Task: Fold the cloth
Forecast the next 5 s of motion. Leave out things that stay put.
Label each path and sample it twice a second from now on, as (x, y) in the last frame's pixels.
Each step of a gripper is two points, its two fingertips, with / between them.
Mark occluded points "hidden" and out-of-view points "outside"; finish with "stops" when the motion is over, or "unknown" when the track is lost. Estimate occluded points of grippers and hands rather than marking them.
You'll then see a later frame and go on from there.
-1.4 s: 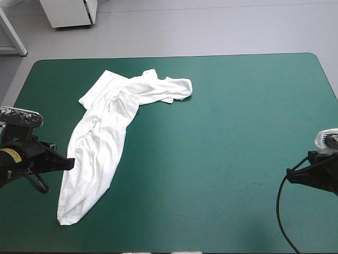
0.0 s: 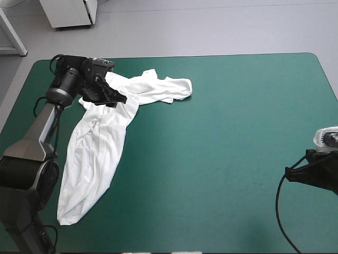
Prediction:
white shirt: (108, 133) (118, 134) (127, 135) (142, 139) (172, 156) (202, 173) (214, 180) stops
left gripper: (97, 104)/(114, 107) (115, 111)/(127, 114) (134, 119)/(141, 120) (155, 129)/(160, 129) (184, 148)/(195, 143) (213, 167)/(230, 157) (198, 181)/(216, 170) (154, 191)/(170, 182) (110, 202)/(125, 194) (112, 197)/(125, 190) (117, 195)/(124, 192)

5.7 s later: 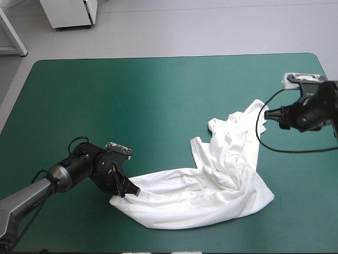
white shirt: (213, 180) (213, 180) (213, 180) (213, 180) (214, 169) (215, 134) (204, 135) (199, 136) (213, 139) (205, 145) (205, 145)
left gripper: (119, 195)/(123, 194) (119, 195)/(123, 194) (119, 195)/(123, 194) (119, 193)/(123, 192) (119, 169)/(122, 168) (108, 91)/(112, 91) (51, 41)/(56, 41) (27, 11)/(33, 11) (114, 49)/(119, 50) (133, 98)/(137, 99) (127, 99)/(131, 100)
right gripper: (279, 127)/(300, 130) (273, 123)/(289, 126) (267, 120)/(278, 122) (262, 116)/(269, 118) (265, 104)/(269, 105) (280, 69)/(284, 70) outside outside (294, 45)/(299, 47) (265, 89)/(270, 90) (259, 91)/(263, 92)

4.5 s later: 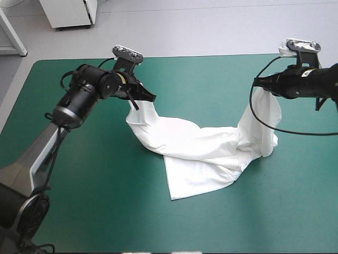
left gripper: (133, 98)/(137, 99) (127, 99)/(131, 100) (121, 100)/(125, 100) (115, 92)/(129, 94) (112, 95)/(126, 98) (113, 101)/(124, 104) (118, 99)/(122, 100) (119, 99)/(123, 100) (121, 99)/(125, 100) (121, 99)/(125, 100) (121, 95)/(125, 97)
right gripper: (266, 89)/(270, 90) (260, 91)/(264, 92) (254, 92)/(257, 93) (253, 85)/(268, 87) (254, 80)/(270, 82) (252, 79)/(268, 82) (257, 91)/(274, 93) (268, 118)/(284, 120) (269, 134)/(285, 136) (264, 139)/(277, 140) (267, 137)/(274, 138)

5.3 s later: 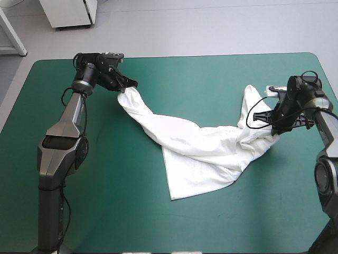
white shirt: (206, 143) (205, 129) (204, 115) (203, 101) (203, 127) (211, 143) (216, 147) (219, 145) stops
left gripper: (120, 91)/(124, 92) (80, 63)/(83, 63) (40, 34)/(42, 34) (1, 7)/(2, 6) (55, 58)/(59, 59) (99, 91)/(103, 91) (116, 104)/(120, 104) (115, 104)/(121, 104) (102, 88)/(115, 88) (100, 89)/(116, 90) (110, 105)/(125, 107)
right gripper: (272, 134)/(276, 134) outside outside outside (292, 94)/(297, 96) (270, 104)/(274, 105) (257, 109)/(263, 111) (255, 106)/(266, 109) (265, 95)/(282, 99) (270, 94)/(289, 98) (269, 100)/(288, 104)

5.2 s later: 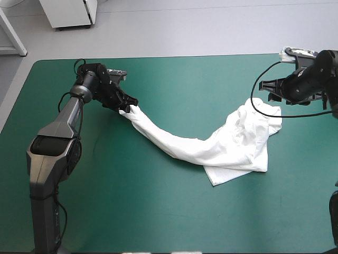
white shirt: (219, 145) (219, 145) (219, 145) (219, 145) (218, 142) (217, 138) (214, 112) (187, 107) (177, 124) (192, 138) (194, 148)
left gripper: (115, 110)/(128, 112) (119, 111)/(122, 112) (120, 111)/(123, 112) (121, 111)/(125, 112) (122, 101)/(126, 102) (122, 85)/(126, 85) (96, 40)/(101, 41) outside outside (67, 8)/(72, 9) (100, 54)/(104, 55)
right gripper: (269, 100)/(288, 104) (269, 100)/(288, 104) (262, 126)/(280, 130) (256, 152)/(273, 156) (256, 157)/(269, 159) (262, 144)/(268, 146) (280, 92)/(285, 93) outside outside (283, 8)/(288, 9) (252, 59)/(256, 60)

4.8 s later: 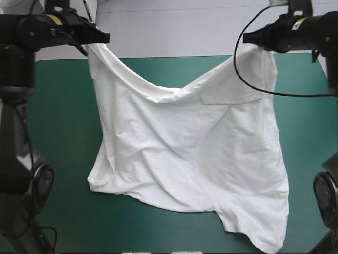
white shirt: (194, 145) (193, 152) (193, 153) (193, 153) (193, 153) (193, 153) (193, 153) (193, 153) (195, 151) (214, 139) (228, 130)
left gripper: (91, 40)/(95, 41) (114, 77)/(118, 78) (117, 87)/(122, 87) (109, 80)/(123, 81) (98, 90)/(113, 91) (81, 114)/(97, 114) (74, 123)/(89, 122) stops
right gripper: (260, 47)/(264, 48) (239, 78)/(243, 79) (235, 89)/(243, 90) (241, 86)/(256, 88) (250, 108)/(268, 110) (266, 145)/(285, 147) (272, 172)/(291, 175) (276, 181)/(292, 185) (281, 177)/(286, 178) (305, 131)/(310, 132) (322, 96)/(326, 97)

